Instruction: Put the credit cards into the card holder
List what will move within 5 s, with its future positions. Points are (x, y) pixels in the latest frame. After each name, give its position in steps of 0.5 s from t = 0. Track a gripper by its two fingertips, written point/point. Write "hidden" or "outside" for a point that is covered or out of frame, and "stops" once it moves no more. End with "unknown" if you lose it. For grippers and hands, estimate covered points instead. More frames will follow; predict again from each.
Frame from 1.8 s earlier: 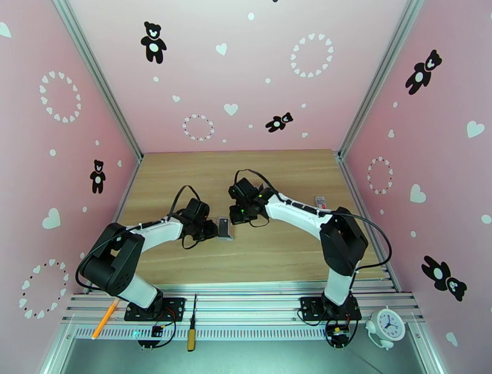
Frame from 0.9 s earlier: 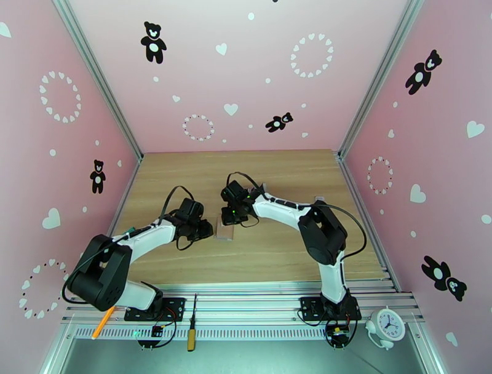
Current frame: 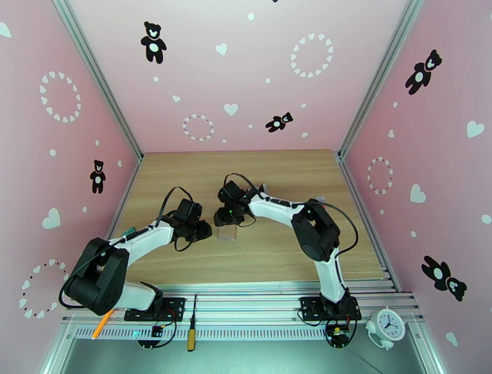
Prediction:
left gripper: (211, 229)/(211, 232) (208, 229)/(208, 232) (207, 225)/(207, 228) (214, 224)/(214, 226) (220, 222)/(220, 224) (224, 221)/(224, 223) (225, 220)/(225, 222) stops
right gripper: (218, 224)/(217, 220) (212, 219)/(211, 215) (216, 222)/(215, 218) (221, 222)/(220, 218) (226, 223)/(225, 219) (228, 223)/(228, 219) (230, 222)/(229, 218) (234, 224)/(233, 220) (239, 228)/(238, 225) (237, 227)/(237, 223) (235, 225)/(235, 222)

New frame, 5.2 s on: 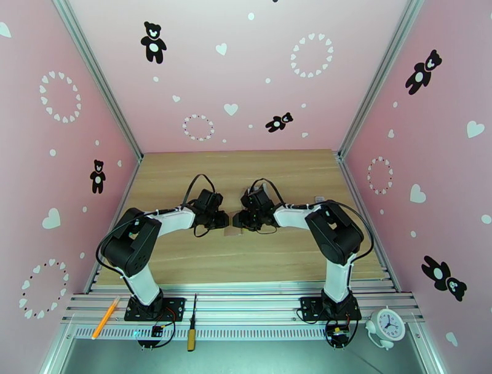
pink leather card holder: (233, 223) (234, 222) (234, 221) (238, 219) (246, 218) hidden hidden hidden hidden hidden (224, 236)
left gripper: (228, 221)/(228, 223) (228, 221)/(228, 223) (227, 221)/(227, 223) (223, 220)/(223, 223) (217, 221)/(217, 224) (214, 223)/(214, 226) (210, 225)/(210, 227) stops
right gripper: (234, 225)/(234, 222) (235, 223)/(234, 220) (237, 223)/(236, 220) (240, 222)/(239, 219) (245, 222)/(244, 219) (244, 225)/(243, 222) (234, 231)/(233, 228) (226, 233)/(226, 230) (223, 236)/(222, 233) (219, 238)/(218, 235) (216, 240)/(215, 236)

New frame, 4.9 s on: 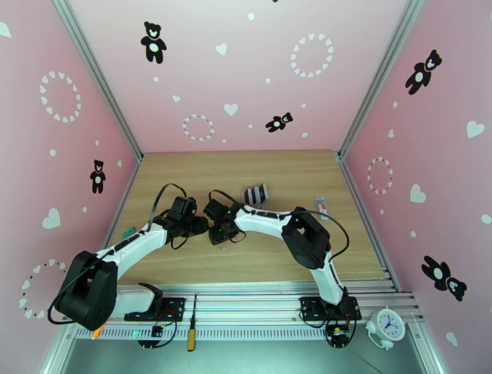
left gripper: (208, 225)/(208, 227) (211, 227)/(211, 229) (219, 229)/(219, 232) (223, 228)/(223, 230) (227, 226)/(227, 228) stops
right gripper: (215, 241)/(214, 237) (221, 235)/(219, 230) (230, 225)/(228, 221) (234, 224)/(233, 220) (239, 223)/(238, 219) (240, 223)/(239, 219) (241, 223)/(240, 219) (242, 225)/(241, 221) (243, 227)/(242, 223) stops

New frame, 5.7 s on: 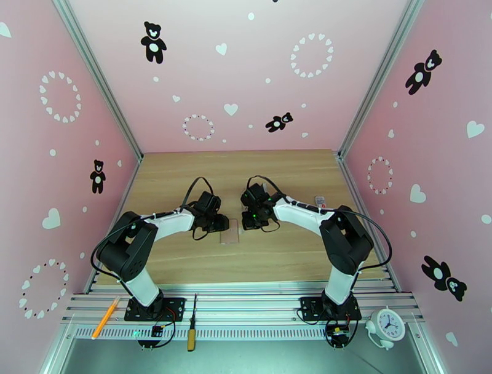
right gripper: (244, 229)/(244, 225) (242, 227)/(241, 224) (237, 227)/(237, 224) stops

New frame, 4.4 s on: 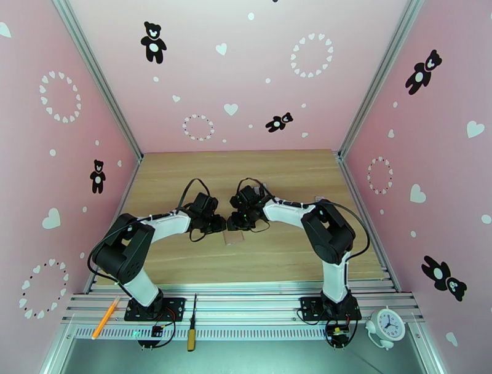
left gripper: (226, 225)/(226, 227) (225, 224)/(225, 227) (224, 224)/(224, 226) (225, 223)/(225, 225) (227, 220)/(227, 222) (228, 219)/(228, 221) (229, 219)/(229, 221) (230, 219)/(230, 221) (230, 219)/(230, 221) (227, 215)/(227, 217) (218, 204)/(218, 206)
right gripper: (230, 229)/(229, 225) (233, 227)/(232, 224) (233, 227)/(232, 224) (235, 227)/(234, 224) (240, 226)/(239, 223) (240, 226)/(239, 223) (239, 226)/(238, 223) (238, 225)/(237, 222) (238, 225)/(237, 222) (243, 221)/(243, 218) (261, 209)/(261, 206)

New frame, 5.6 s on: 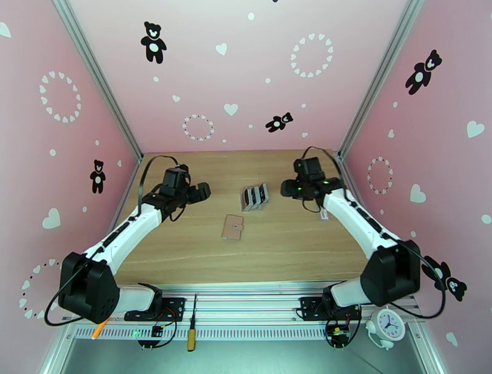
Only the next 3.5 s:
left gripper: (206, 189)/(208, 192) (195, 193)/(197, 194) (185, 196)/(187, 197) (179, 198)/(182, 199) stops
right gripper: (284, 193)/(284, 190) (291, 196)/(291, 193) (298, 198)/(299, 195) (302, 201)/(303, 198) (301, 206)/(302, 203) (301, 210)/(302, 207) stops

